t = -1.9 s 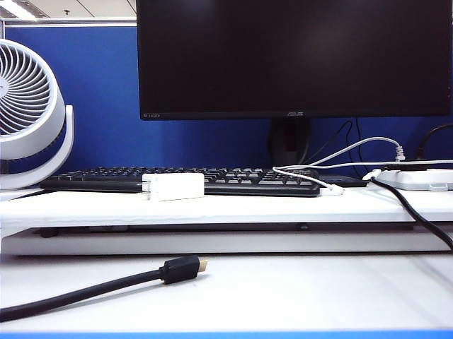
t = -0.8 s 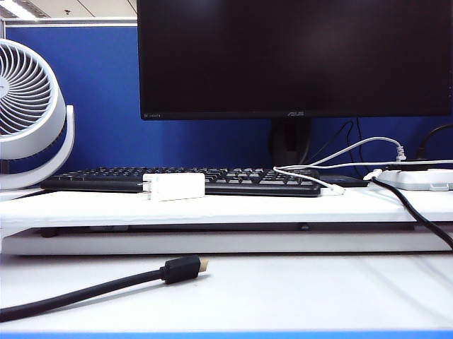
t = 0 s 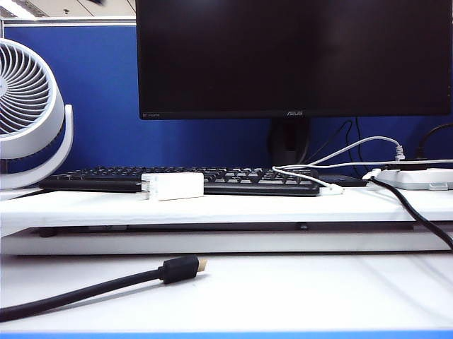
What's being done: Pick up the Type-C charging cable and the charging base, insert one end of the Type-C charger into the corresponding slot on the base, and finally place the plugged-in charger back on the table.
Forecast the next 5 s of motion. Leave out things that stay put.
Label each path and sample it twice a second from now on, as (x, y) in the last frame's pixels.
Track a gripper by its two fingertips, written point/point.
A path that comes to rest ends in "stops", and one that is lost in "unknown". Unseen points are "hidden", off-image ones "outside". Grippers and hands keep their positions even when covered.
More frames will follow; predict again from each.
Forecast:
white charger block: (173, 186) (173, 186) (173, 186) (173, 186) (173, 186) (173, 186) (173, 186) (176, 186) (208, 97) (227, 2) hidden
robot's left gripper: outside (143, 102)/(157, 100) (147, 135)/(181, 131) (160, 140)/(194, 133) (147, 192)/(181, 190) (164, 197)/(199, 197) (172, 201)/(203, 208) (177, 200)/(191, 205) (189, 149)/(203, 149) outside outside
robot's right gripper: outside outside outside outside outside outside outside outside outside (341, 9)/(341, 9) (330, 101)/(330, 100)

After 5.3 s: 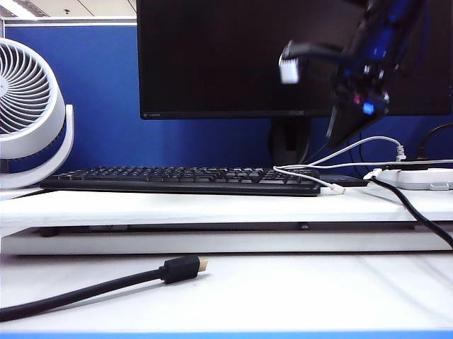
white Type-C cable: (343, 167) (343, 168) (341, 164) (327, 139) (374, 97) (415, 62) (424, 44) (417, 50) (415, 52) (415, 54) (414, 55)
robot's right gripper: (330, 148)/(331, 133) (332, 191)/(330, 178) (337, 195)/(336, 192) (300, 117)/(300, 117) outside outside stops

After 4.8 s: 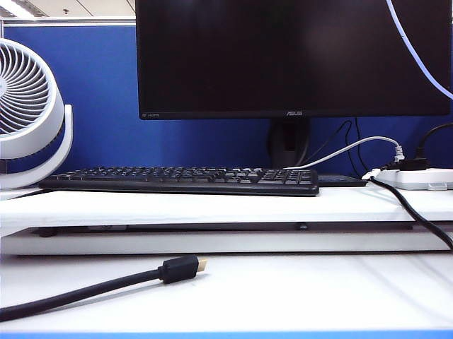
white Type-C cable: (415, 54) (413, 56) (411, 59) (405, 66) (392, 80) (394, 78) (399, 76) (404, 67) (384, 86) (342, 114) (287, 159)
robot's left gripper: outside outside outside outside outside outside outside outside outside outside (201, 67)/(215, 51)

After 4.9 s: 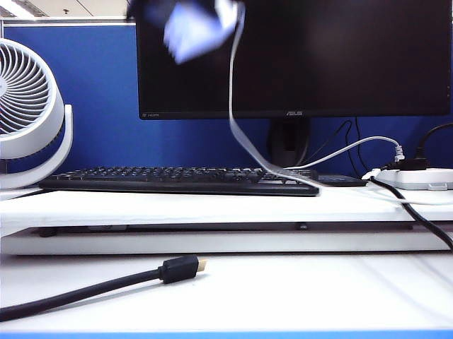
white charger block: (199, 29) (195, 130) (196, 175) (197, 188) stops
white Type-C cable: (285, 157) (300, 169) (306, 174) (304, 175) stops
robot's left gripper: (203, 33)/(216, 12) (196, 169)/(211, 164) (202, 188)/(217, 185) (198, 188)/(223, 185) (204, 120)/(208, 119) outside outside outside outside (73, 61)/(74, 61) (16, 123)/(16, 123)

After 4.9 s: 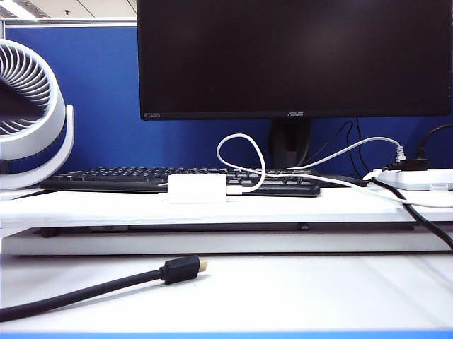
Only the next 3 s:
robot's left gripper: (40, 113)/(41, 113) outside outside outside stops

